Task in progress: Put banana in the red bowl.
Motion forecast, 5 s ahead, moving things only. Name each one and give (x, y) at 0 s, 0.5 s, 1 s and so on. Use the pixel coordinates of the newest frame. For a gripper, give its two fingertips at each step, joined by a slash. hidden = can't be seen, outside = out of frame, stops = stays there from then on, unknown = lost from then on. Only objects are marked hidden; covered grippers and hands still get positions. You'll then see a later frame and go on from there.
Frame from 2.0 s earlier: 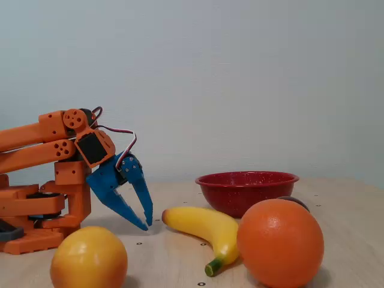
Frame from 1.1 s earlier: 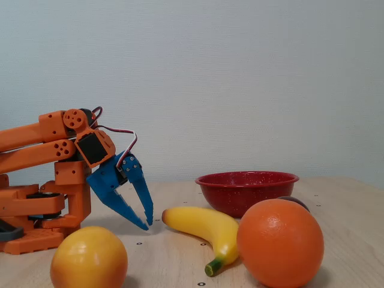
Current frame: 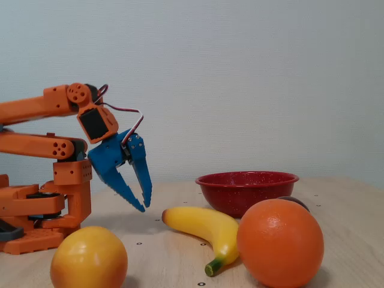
gripper: (141, 214)/(141, 214) (154, 192)/(154, 192) (161, 194)/(179, 189) (171, 204)/(206, 197) (178, 220)/(212, 214) (179, 227)/(214, 221) (189, 235)/(231, 231) (202, 241)/(244, 233) (200, 243)/(243, 236) (200, 245)/(237, 238) (200, 246)/(230, 241)

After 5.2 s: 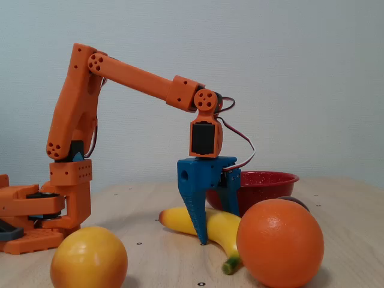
yellow banana: (211, 230) (212, 229) (208, 229) (202, 224) (198, 203) (188, 168) (188, 138) (205, 130) (225, 136) (230, 158) (232, 161)
gripper: (202, 246)/(226, 241) (202, 246)/(224, 241) (202, 245)/(225, 241) (190, 241)/(214, 238) (198, 215)/(221, 212) (190, 183)/(213, 178) (183, 164)/(204, 158) (204, 141)/(219, 133) (228, 147)/(239, 136) (232, 168)/(242, 158) (235, 172)/(242, 162)

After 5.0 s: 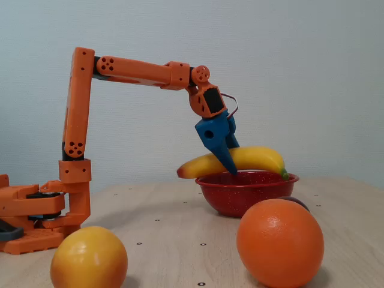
yellow banana: (232, 161) (241, 177) stops
gripper: (235, 172)/(242, 162) (236, 176)/(243, 165) (238, 177)/(244, 166) (239, 174)/(239, 174) (245, 152)/(245, 152) (238, 139)/(238, 139) (209, 155)/(209, 155) (182, 182)/(182, 182) (165, 208)/(165, 208) (159, 223)/(159, 223) (159, 228)/(159, 228)

